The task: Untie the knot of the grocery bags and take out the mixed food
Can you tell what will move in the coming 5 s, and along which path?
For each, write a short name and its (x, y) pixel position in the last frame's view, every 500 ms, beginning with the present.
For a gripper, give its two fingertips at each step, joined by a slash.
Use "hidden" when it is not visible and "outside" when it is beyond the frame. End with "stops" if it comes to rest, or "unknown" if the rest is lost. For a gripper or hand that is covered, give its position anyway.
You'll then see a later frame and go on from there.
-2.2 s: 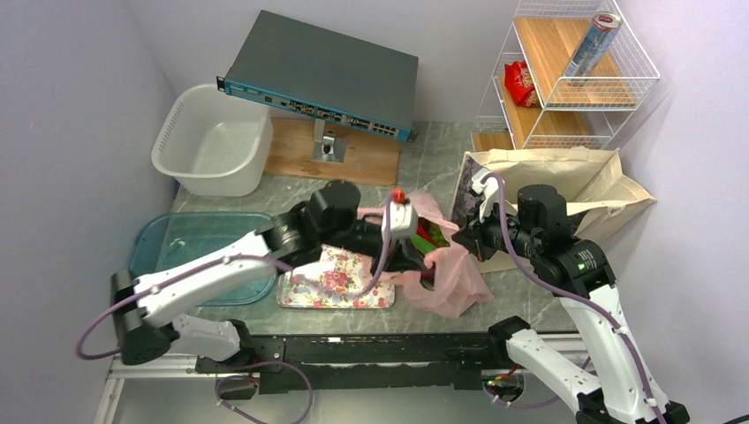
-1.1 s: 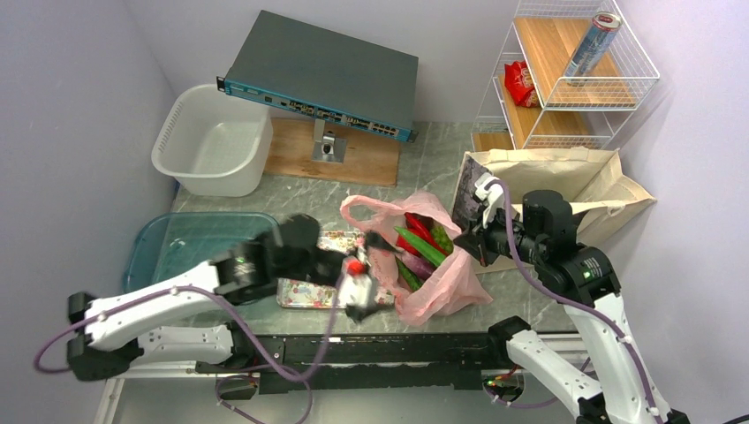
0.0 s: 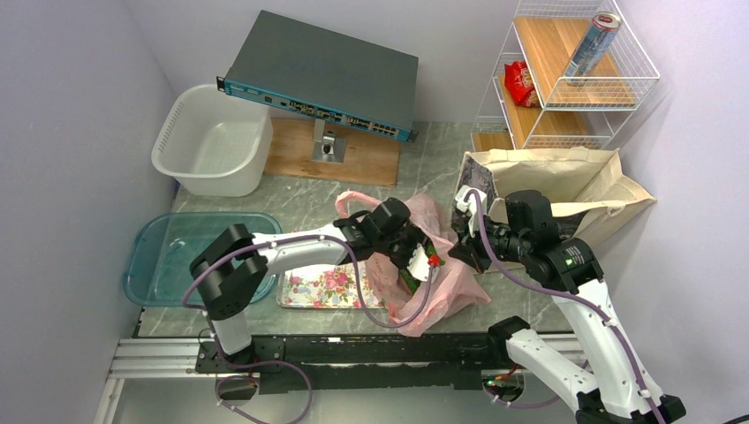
light green chili pepper: (424, 251) hidden (419, 244) hidden (358, 220) (258, 139) (225, 134) (219, 144) stops
red chili pepper: hidden hidden (424, 234) (426, 236) (426, 237) (426, 236) (425, 236) (425, 235) (427, 237) (428, 242) (427, 250)
robot's left gripper: (431, 239)/(422, 260) (422, 252)/(417, 259) (408, 238)/(405, 245) (359, 238)/(356, 245) (315, 224)/(315, 233) (191, 132)/(200, 135) (187, 133)/(194, 133) (171, 118)/(203, 118) (287, 155)/(297, 190) (397, 240)/(389, 255) (403, 247)/(386, 267)

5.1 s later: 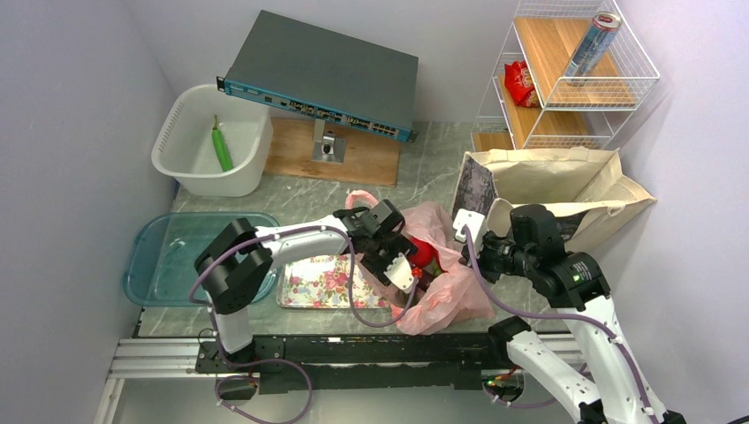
purple eggplant: (412, 274) (419, 264) (404, 246) (273, 165) (174, 100) (210, 120) (245, 134) stops
robot's left gripper: (402, 249)/(386, 268) (401, 251)/(400, 253) (376, 229)/(373, 233) (272, 185)/(274, 190) (165, 125)/(170, 126) (190, 135)/(207, 137) (146, 115)/(181, 118) (292, 159)/(302, 195) (383, 223)/(377, 235) (423, 217)/(414, 231) (404, 213)/(397, 226)
robot's right gripper: (459, 260)/(459, 260) (459, 258)/(459, 258) (459, 254)/(459, 254) (459, 252)/(459, 252) (457, 251)/(457, 251) (458, 244)/(458, 244) (459, 244)/(459, 244) (460, 243)/(460, 243) (458, 241)/(458, 241) stops

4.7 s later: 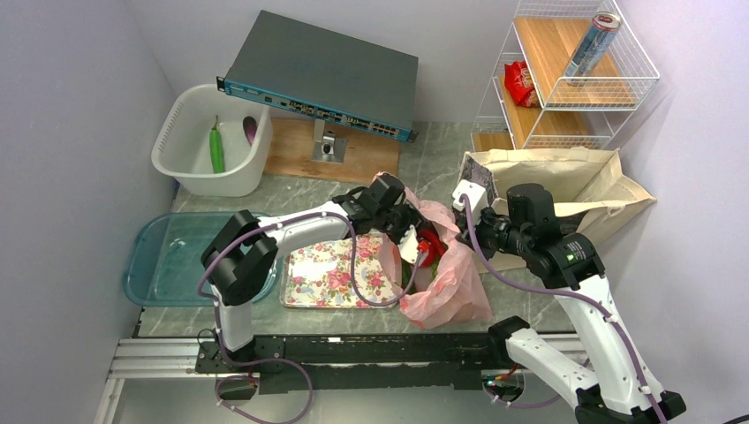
pink plastic bag: (434, 254) (430, 255) (430, 255) (432, 252) (431, 253) (435, 263) stops
red chili pepper: (433, 241) (431, 239) (431, 239) (433, 243) (434, 245) (433, 243) hidden (351, 201) (307, 143) (250, 126) (193, 109)
robot's left gripper: (425, 219)/(416, 233) (371, 190)/(367, 204) (402, 223)/(396, 236) (430, 224)/(419, 239) (427, 222)/(417, 236) (416, 237)/(416, 237) (390, 241)/(390, 242) (333, 229)/(333, 230) (267, 196)/(267, 197) (164, 134)/(164, 134) (175, 146)/(176, 146)

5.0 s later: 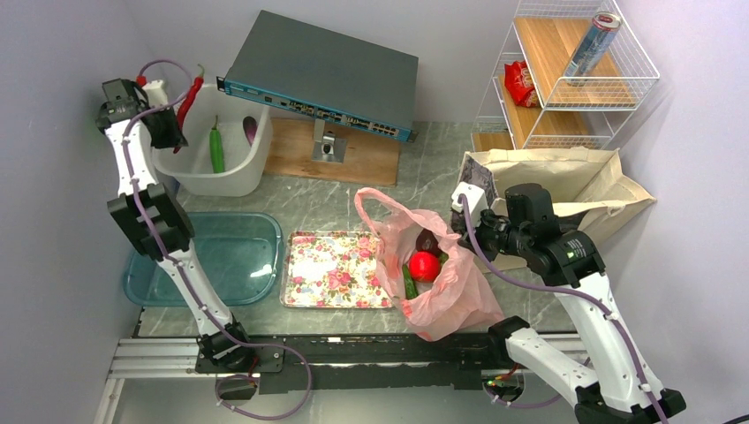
pink plastic bag: (434, 266) (434, 266) (434, 267) (438, 279) (440, 282) (421, 255) (421, 267) (423, 273) stops
red chili pepper: (187, 108) (225, 146) hidden (228, 149) stops
red tomato: (424, 267) (424, 267) (424, 267) (424, 268) (424, 269) (420, 260) (415, 255) (415, 257) (416, 261) (417, 262) hidden
green grapes: (444, 261) (444, 261) (444, 261) (446, 279) (445, 281) hidden (434, 268) (433, 269) (431, 271) stops
yellow-brown fruit: hidden hidden hidden (435, 313) (434, 314) hidden (434, 294) hidden hidden hidden (434, 283)
robot's left gripper: (183, 144)/(187, 143) (157, 130)/(188, 127) (328, 166)/(330, 193) (397, 205)/(397, 244) (406, 195)/(408, 229) (368, 195)/(368, 195) (357, 244)/(357, 265) (381, 232)/(378, 256) (425, 278)/(419, 285) (427, 292)/(416, 301) (419, 290)/(416, 292)
robot's right gripper: (459, 242)/(459, 242) (459, 241)/(459, 241) (459, 244)/(459, 244) (478, 274)/(478, 274) (471, 268)/(471, 268) (449, 222)/(449, 222) (456, 243)/(456, 243) (456, 264)/(456, 264) (455, 262)/(455, 262) (460, 262)/(460, 262) (462, 260)/(462, 260)

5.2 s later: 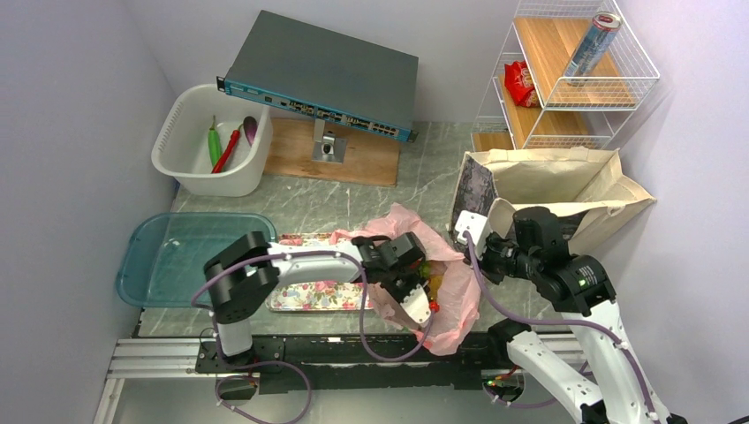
pink plastic bag: (419, 278) (417, 259) (414, 260) (413, 263) (402, 259) (398, 260) (395, 259) (394, 261) (396, 261) (398, 252) (401, 247)
dark green cucumber: hidden (423, 250) (416, 235) (399, 195) (206, 92) (190, 120) (213, 134) (229, 142) (222, 142) stops
green grapes: (426, 271) (404, 271) (407, 263) (408, 256) (406, 261) (405, 267) (406, 264) (406, 264) (406, 264) (408, 264) (411, 253)
yellow-brown fruit: (434, 283) (412, 288) (412, 287) (412, 287) (407, 289) (404, 291) (403, 291) (401, 294) (401, 294) hidden hidden
robot's left gripper: (413, 285)/(409, 290) (417, 245)/(415, 253) (420, 233)/(419, 242) (409, 193)/(409, 205) (214, 92)/(225, 96) (192, 115)/(200, 116) (175, 116)/(207, 120) (300, 193)/(308, 228) (381, 272)/(377, 279) (382, 216)/(382, 247) (385, 216)/(391, 245)
robot's right gripper: (464, 260)/(464, 260) (470, 258)/(470, 258) (469, 253)/(469, 253) (468, 251)/(468, 251) (458, 253)/(458, 253) (446, 250)/(446, 250) (443, 243)/(443, 243) (439, 255)/(439, 255) (443, 255)/(443, 255) (456, 237)/(456, 237) (455, 229)/(455, 229)

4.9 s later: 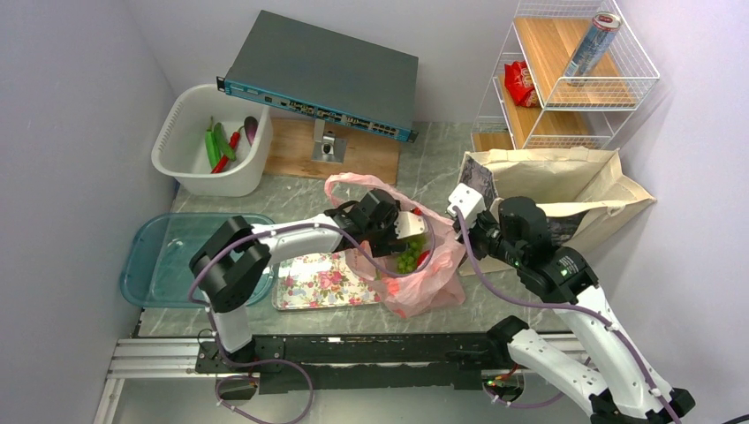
pink plastic bag: (401, 247) (401, 245) (400, 246) (401, 250) (405, 263) (405, 254) (405, 245) (408, 243) (406, 244) stops
dark red apple: hidden hidden (398, 233) (400, 232) hidden hidden hidden hidden hidden (376, 228) (286, 198)
robot's left gripper: (385, 215)/(391, 245) (384, 229)/(389, 243) (399, 224)/(400, 228) (389, 253)/(384, 278) (381, 271)/(374, 301) (390, 222)/(386, 253) (408, 224)/(395, 251) (410, 228)/(396, 250) (408, 225)/(396, 251) (383, 202)/(380, 234) (242, 232)/(262, 249)
robot's right gripper: (456, 229)/(456, 229) (454, 229)/(454, 229) (451, 228)/(451, 228) (449, 235)/(449, 235) (451, 259)/(451, 259) (454, 239)/(454, 239) stops

